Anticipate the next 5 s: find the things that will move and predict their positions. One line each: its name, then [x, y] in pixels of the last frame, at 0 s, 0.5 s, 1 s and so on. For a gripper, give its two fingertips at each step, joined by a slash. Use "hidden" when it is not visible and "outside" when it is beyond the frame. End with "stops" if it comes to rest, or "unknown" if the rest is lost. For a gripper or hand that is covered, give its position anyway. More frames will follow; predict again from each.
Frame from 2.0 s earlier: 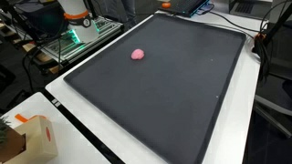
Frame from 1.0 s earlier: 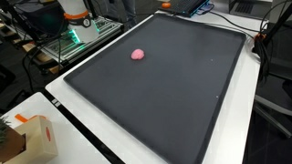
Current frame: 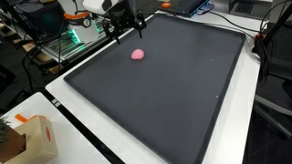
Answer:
gripper: [120, 43]/[140, 38] [119, 53]/[138, 51] [119, 60]/[137, 60] [122, 63]/[140, 62] [129, 67]/[146, 62] [141, 66]/[154, 57] [150, 59]/[156, 48] [154, 55]/[153, 43] [152, 54]/[146, 43] [150, 50]/[142, 40] [147, 47]/[139, 38]

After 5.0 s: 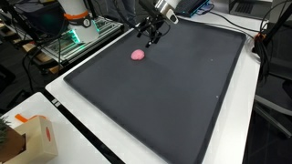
gripper: [147, 47]/[139, 38] [148, 47]/[140, 38] [149, 49]/[143, 40] [145, 50]/[145, 40] [144, 45]/[148, 35] [139, 34]/[146, 25] [139, 36]/[146, 27] [135, 45]/[144, 35] [133, 53]/[142, 43] [134, 58]/[143, 48] [135, 59]/[140, 53]

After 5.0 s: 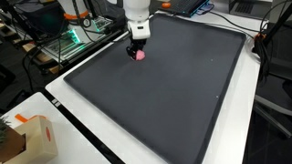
pink play dough: [138, 55] [138, 55] [139, 55] [139, 54] [138, 54] [138, 53] [141, 48] [142, 47] [149, 55] stops
gripper: [135, 59]/[140, 53] [137, 57]/[139, 55] [138, 56]/[139, 55] [138, 56]/[139, 55] [137, 57]/[141, 52] [136, 56]/[145, 45] [140, 49]/[147, 39] [141, 48]/[147, 39] [143, 46]/[149, 38] [143, 45]/[151, 37] [139, 50]/[153, 39]

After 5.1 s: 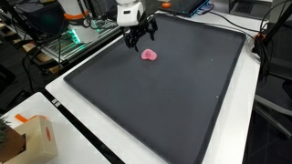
gripper: [138, 50]/[152, 40] [128, 51]/[145, 43] [127, 53]/[143, 49] [130, 57]/[146, 56] [133, 58]/[149, 59] [138, 61]/[155, 60] [140, 61]/[157, 57] [148, 59]/[162, 52] [157, 56]/[165, 47] [162, 52]/[164, 43] [160, 52]/[156, 43]

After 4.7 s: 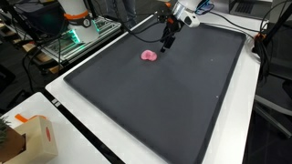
gripper: [162, 52]/[161, 43] [160, 52]/[154, 43] [160, 51]/[150, 43] [160, 46]/[152, 38] [158, 40]/[156, 29] [155, 33]/[158, 23] [155, 34]/[159, 24] [148, 44]/[159, 36] [144, 49]/[159, 42] [140, 52]/[156, 48] [141, 53]/[157, 51]

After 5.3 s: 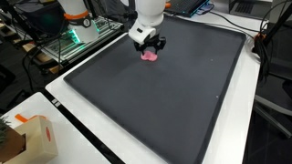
gripper: [143, 54]/[155, 53] [148, 55]/[150, 55] [149, 55]/[150, 55] [148, 55]/[151, 55] [144, 51]/[156, 50] [142, 43]/[161, 41] [136, 48]/[155, 47] [133, 56]/[151, 56] [134, 62]/[152, 61] [137, 65]/[155, 61] [144, 68]/[160, 60]

